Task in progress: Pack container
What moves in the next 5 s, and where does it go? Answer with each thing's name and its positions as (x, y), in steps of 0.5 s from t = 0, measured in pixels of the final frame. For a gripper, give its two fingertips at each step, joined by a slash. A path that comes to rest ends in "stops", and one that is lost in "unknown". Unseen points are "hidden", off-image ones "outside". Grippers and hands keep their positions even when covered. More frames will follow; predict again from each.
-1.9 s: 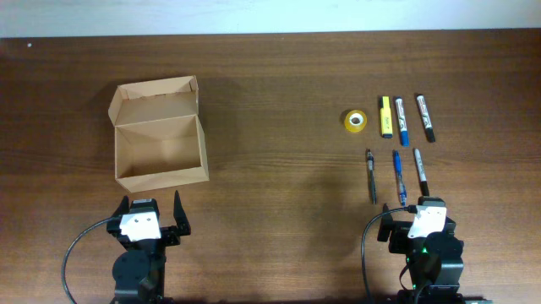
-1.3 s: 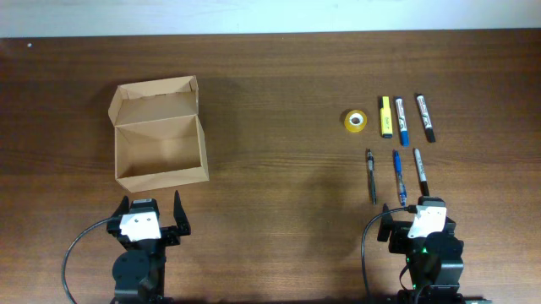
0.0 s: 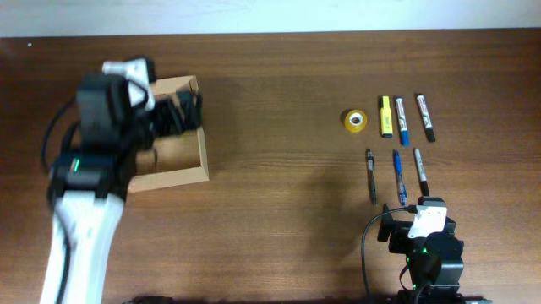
open cardboard box: (159, 134) (159, 134) (159, 134) (169, 139) (222, 95) (263, 100) (268, 120) (271, 127) stops
robot's left gripper: (156, 105)/(199, 96) (173, 112)/(211, 101) (202, 139)/(217, 134) (213, 143)/(214, 143) (269, 103)/(269, 103) (309, 114)/(309, 114) (310, 133)/(310, 133) (296, 146)/(329, 145) (289, 98)/(329, 99) (207, 65)/(250, 60) (103, 65)/(148, 47)
robot's right gripper: (387, 206)/(430, 209) (387, 207)/(430, 209) (387, 207)/(430, 209) (387, 207)/(430, 209) (387, 207)/(430, 209) (387, 207)/(430, 209) (387, 207)/(430, 209) (387, 207)/(430, 209) (387, 207)/(430, 209) (387, 207)/(430, 209) (380, 195)/(424, 193)

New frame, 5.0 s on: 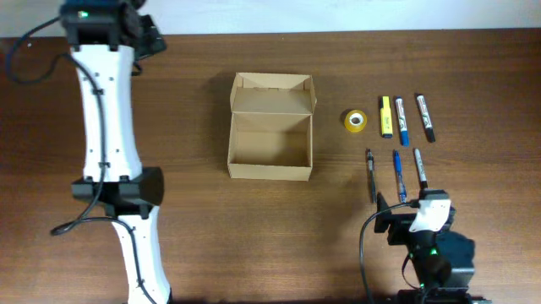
robot's left gripper: (103, 65)/(148, 47) (78, 71)/(122, 50) stops
robot's right gripper: (380, 195)/(424, 193) (375, 120)/(418, 119) (340, 87)/(374, 94) (341, 105)/(380, 102) (348, 113)/(380, 112) (345, 112)/(374, 111) (344, 117)/(373, 117) (359, 116)/(388, 117) (358, 115)/(385, 116) (362, 117)/(380, 118) (354, 123)/(374, 123)

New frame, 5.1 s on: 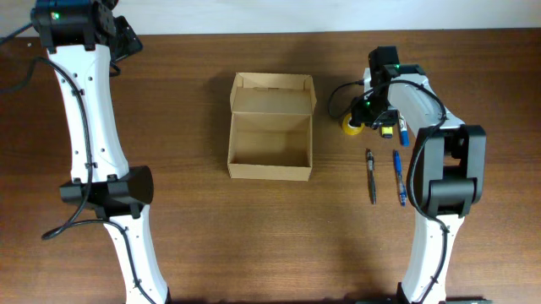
yellow tape roll: (353, 124) (359, 110) (337, 93) (268, 115) (264, 148) hidden (266, 160) stops
robot's right gripper: (355, 124)/(373, 124) (364, 127)/(365, 127) (351, 54)/(352, 54) (265, 112)/(265, 111) (262, 142)/(262, 141) (266, 157)/(267, 151) (256, 107)/(261, 97) (346, 58)/(360, 55) (372, 97)/(390, 98) (379, 112)/(397, 115) (377, 122)/(391, 124)

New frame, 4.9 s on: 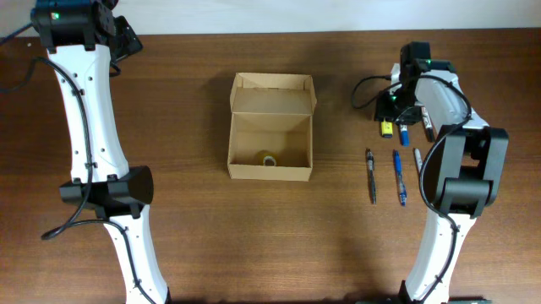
yellow highlighter: (385, 117) (385, 117) (378, 92) (301, 83) (273, 119) (266, 155) (268, 153) (264, 144) stops
robot's right gripper: (376, 119)/(393, 121) (383, 122)/(386, 123) (377, 101)/(378, 101) (308, 76)/(309, 75) (281, 122)/(282, 120) (275, 157)/(276, 156) (281, 169)/(283, 154) (309, 70)/(331, 48) (409, 84)/(432, 83) (386, 120)/(404, 120) (385, 122)/(402, 122)

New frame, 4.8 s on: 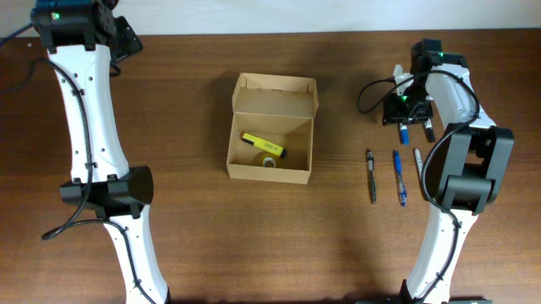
white marker with blue cap: (402, 121) (402, 115) (402, 110) (402, 108) (395, 111) (395, 114) (395, 114) (394, 113) (395, 114) (398, 116) (398, 106)
robot's right gripper: (385, 123)/(402, 122) (385, 122)/(402, 121) (385, 119)/(402, 118) (385, 112)/(402, 111) (380, 111)/(400, 111) (376, 104)/(396, 105) (389, 102)/(410, 105) (390, 109)/(407, 113) (390, 114)/(406, 118) (395, 118)/(400, 119) (399, 114)/(400, 114)

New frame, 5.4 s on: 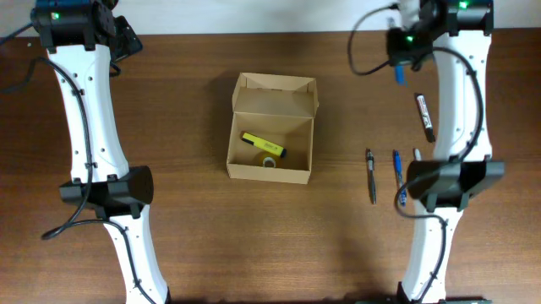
white marker with blue cap: (396, 57) (287, 84) (274, 141) (279, 152) stops
robot's right gripper: (390, 53)/(390, 53) (293, 89)/(293, 89) (276, 142)/(276, 142) (278, 158)/(281, 146) (314, 73)/(332, 55) (446, 77)/(471, 77) (429, 108)/(455, 106) (422, 123)/(448, 120) (410, 128)/(431, 125) (414, 128)/(427, 126) (419, 129)/(420, 129)

